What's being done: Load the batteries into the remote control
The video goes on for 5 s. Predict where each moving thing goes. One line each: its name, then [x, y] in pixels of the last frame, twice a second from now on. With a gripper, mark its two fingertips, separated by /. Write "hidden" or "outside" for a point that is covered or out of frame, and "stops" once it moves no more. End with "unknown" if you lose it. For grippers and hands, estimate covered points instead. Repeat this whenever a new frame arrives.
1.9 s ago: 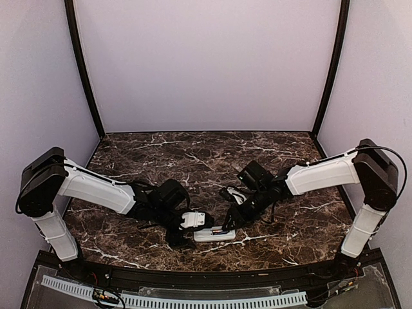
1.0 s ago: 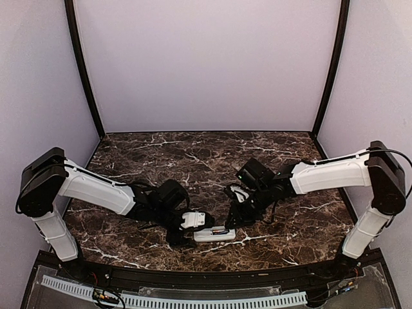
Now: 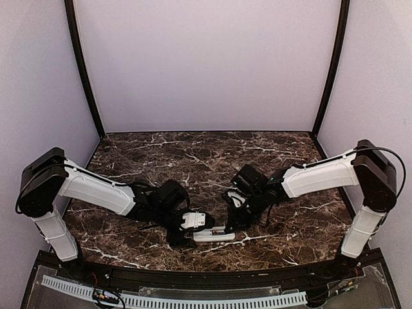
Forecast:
robot's left gripper: [197, 228]/[196, 247] [197, 228]/[196, 247] [197, 228]/[196, 247] [197, 227]/[196, 246] [197, 227]/[196, 246] [197, 222]/[195, 242] [192, 195]/[197, 220] [163, 173]/[182, 191] [171, 175]/[190, 189] [170, 172]/[188, 185] [170, 173]/[188, 186]
robot's right gripper: [226, 232]/[226, 232] [225, 232]/[225, 232] [224, 228]/[227, 228] [222, 230]/[222, 230] [222, 231]/[222, 231] [221, 220]/[221, 220] [240, 181]/[253, 180] [243, 148]/[258, 146] [230, 160]/[242, 155] [226, 162]/[234, 159] [230, 164]/[234, 162]

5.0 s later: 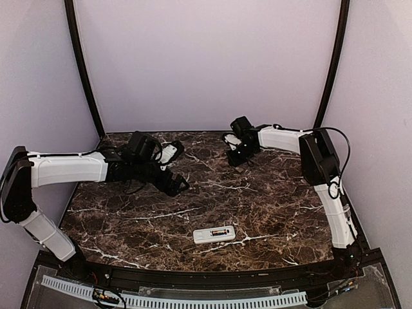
grey battery cover: [238, 168] hidden hidden hidden hidden hidden hidden hidden hidden hidden [199, 190]
robot's left gripper: [170, 174]/[188, 187] [171, 173]/[188, 187] [171, 173]/[187, 187] [171, 173]/[187, 187] [171, 173]/[187, 188] [172, 173]/[187, 188] [172, 173]/[188, 188] [172, 173]/[187, 188] [174, 174]/[187, 190] [178, 160]/[182, 189] [194, 178]/[191, 197]
robot's right gripper: [230, 164]/[234, 162] [230, 164]/[233, 163] [231, 173]/[233, 172] [231, 176]/[237, 173] [235, 176]/[237, 174] [236, 176]/[238, 175] [237, 177]/[238, 176] [237, 177]/[237, 177] [231, 172]/[231, 172] [211, 177]/[211, 177] [203, 191]/[203, 191]

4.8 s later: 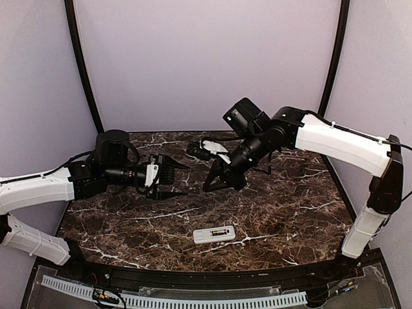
grey battery cover: [200, 189] [196, 190] [194, 188] [193, 188] [192, 182] [192, 178] [192, 176] [191, 176] [192, 177] [195, 158] [198, 140]
robot's left gripper: [189, 169]/[187, 193] [196, 180]/[194, 197] [197, 182]/[196, 196] [199, 187]/[199, 188] [196, 183]/[196, 184] [192, 182]/[192, 183] [192, 180]/[192, 181] [192, 182]/[192, 183] [192, 175]/[193, 191] [188, 157]/[192, 182] [192, 147]/[196, 155]
robot's right gripper: [205, 190]/[205, 189] [201, 191]/[201, 191] [199, 189]/[199, 189] [197, 187]/[197, 187] [199, 185]/[197, 173] [203, 184]/[204, 174] [196, 176]/[196, 172] [193, 178]/[193, 178] [192, 180]/[192, 180] [198, 157]/[198, 157] [202, 137]/[202, 137]

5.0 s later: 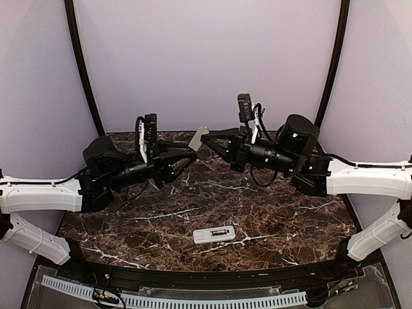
grey battery cover: [198, 138] [198, 140] [197, 143] [205, 156] [207, 162] [207, 165] [207, 166] [207, 169] [206, 172] [200, 190] [195, 205]
robot's left gripper: [193, 147]/[196, 155] [198, 147]/[198, 148] [196, 151]/[196, 152] [202, 158]/[202, 159] [203, 171]/[203, 172] [204, 172]/[204, 172] [204, 172]/[204, 172] [203, 174]/[203, 175] [202, 174]/[203, 175] [199, 170]/[203, 174] [174, 162]/[183, 166]
robot's right gripper: [202, 137]/[202, 137] [200, 140]/[200, 140] [211, 155]/[216, 142] [225, 170]/[223, 143] [214, 176]/[207, 153] [209, 173]/[205, 157] [208, 171]/[204, 159] [207, 172]/[205, 165] [206, 173]/[204, 166] [205, 169]/[205, 169] [207, 177]/[206, 170]

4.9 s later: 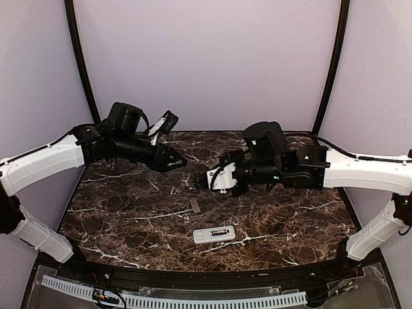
grey battery cover: [195, 205] hidden hidden hidden hidden hidden hidden [190, 126] [189, 126] [187, 127] [179, 130]
robot's left gripper: [179, 160]/[187, 164] [165, 192]/[178, 192] [155, 187]/[172, 186] [154, 185]/[171, 183] [153, 183]/[171, 182] [154, 179]/[170, 178] [173, 157]/[184, 168] [184, 143]/[194, 149] [187, 136]/[195, 140] [191, 136]/[192, 137] [180, 134]/[180, 134]
robot's right gripper: [206, 177]/[206, 173] [191, 183]/[201, 175] [182, 202]/[197, 194] [189, 206]/[197, 201] [191, 205]/[195, 203] [190, 193]/[195, 190] [189, 133]/[195, 131] [185, 127]/[191, 126] [185, 126]/[191, 125] [183, 127]/[189, 126] [188, 135]/[201, 128]

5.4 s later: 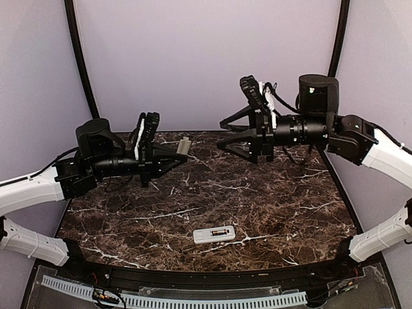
grey battery cover: [183, 147] [194, 165] [197, 168] [196, 168] [196, 168] [195, 169] [194, 169] [194, 169] [193, 169] [193, 170] [214, 152]
robot's left gripper: [186, 157]/[186, 158] [195, 174]/[195, 175] [197, 179]/[197, 180] [197, 179]/[197, 179] [197, 178]/[197, 178] [195, 179]/[195, 180] [195, 178]/[195, 179] [194, 178]/[194, 179] [194, 180]/[194, 180] [195, 170]/[194, 185] [188, 157]/[192, 179]
robot's right gripper: [217, 144]/[221, 125] [213, 163]/[212, 145] [199, 173]/[200, 163] [195, 173]/[195, 170] [194, 174]/[195, 169] [194, 174]/[195, 170] [194, 174]/[194, 171] [192, 174]/[193, 172] [192, 175]/[192, 174] [192, 175]/[192, 173] [214, 152]/[214, 152]

